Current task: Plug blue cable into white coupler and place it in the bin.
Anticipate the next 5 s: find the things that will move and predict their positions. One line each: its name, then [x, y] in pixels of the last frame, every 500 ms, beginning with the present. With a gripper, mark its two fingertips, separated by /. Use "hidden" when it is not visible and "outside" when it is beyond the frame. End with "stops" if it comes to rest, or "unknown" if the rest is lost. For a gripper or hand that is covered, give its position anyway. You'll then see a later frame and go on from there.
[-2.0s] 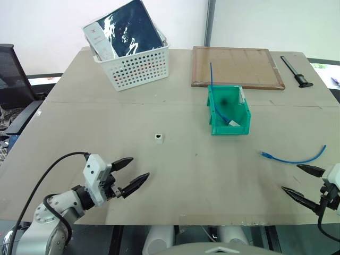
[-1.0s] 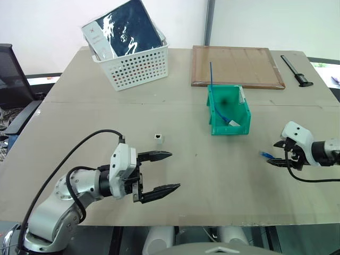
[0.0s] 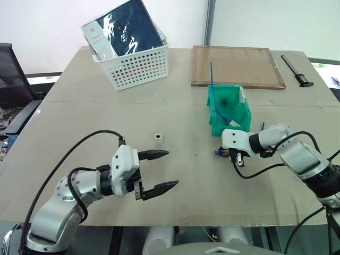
blue network cable: [243, 151] [246, 151] [245, 151] [244, 149] [253, 145] [266, 132] [266, 126] [270, 118] [262, 116] [258, 114] [262, 113]
small white coupler: [159, 139] hidden hidden [161, 138] hidden hidden hidden hidden hidden [161, 138] [170, 139]
left gripper: [169, 152]/[179, 181] [184, 146]/[193, 169] [201, 141]/[209, 163] [215, 150]/[218, 158] [221, 148]/[222, 153] [225, 136]/[226, 142] [224, 132]/[225, 138] [202, 130]/[206, 139] [166, 128]/[176, 141] [152, 127]/[162, 143] [168, 132]/[174, 144]
right gripper: [219, 150]/[218, 155] [234, 145]/[227, 172] [266, 154]/[252, 179] [280, 159]/[262, 183] [263, 166]/[244, 176] [235, 142]/[229, 145] [230, 131]/[228, 133] [227, 129]/[225, 132] [223, 128]/[221, 131] [221, 128]/[219, 131] [225, 132]/[222, 135]

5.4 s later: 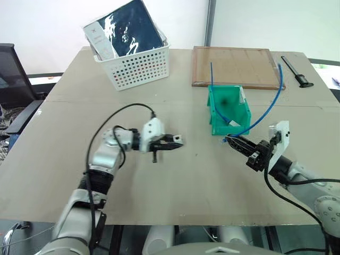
blue network cable: [265, 112] [230, 104] [204, 107] [199, 109] [200, 106] [202, 105] [201, 106] [192, 112] [184, 115] [176, 65] [208, 77]
small white coupler: [178, 140] [200, 149] [204, 151] [204, 151] [204, 151] [204, 151] [204, 151] [203, 151] [202, 150] [210, 109] [234, 112]
left gripper: [181, 137]/[184, 145] [202, 147]/[205, 155] [206, 150]/[208, 157] [206, 150]/[208, 157] [206, 150]/[208, 157] [206, 150]/[208, 157] [206, 150]/[208, 157] [205, 149]/[207, 156] [205, 149]/[207, 156] [214, 110]/[216, 114] [238, 102]/[239, 105]
right gripper: [228, 134]/[225, 138] [214, 138]/[212, 143] [204, 142]/[204, 147] [203, 143]/[202, 148] [203, 142]/[203, 147] [204, 141]/[204, 146] [204, 141]/[204, 147] [201, 142]/[201, 148] [204, 129]/[202, 142] [256, 118]/[238, 141] [287, 133]/[261, 149]

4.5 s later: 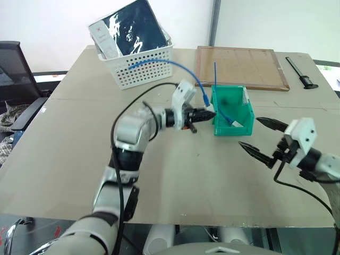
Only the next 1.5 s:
blue network cable: [176, 65] [208, 77] [212, 86] [216, 89]
small white coupler: [210, 109] [234, 112] [236, 115] [239, 116]
left gripper: [214, 110]/[216, 114] [238, 102]/[239, 105] [191, 104]/[202, 114] [163, 113]/[178, 125]
right gripper: [256, 118]/[238, 141] [287, 133]/[261, 149] [282, 127]/[258, 144] [278, 126]/[258, 145]

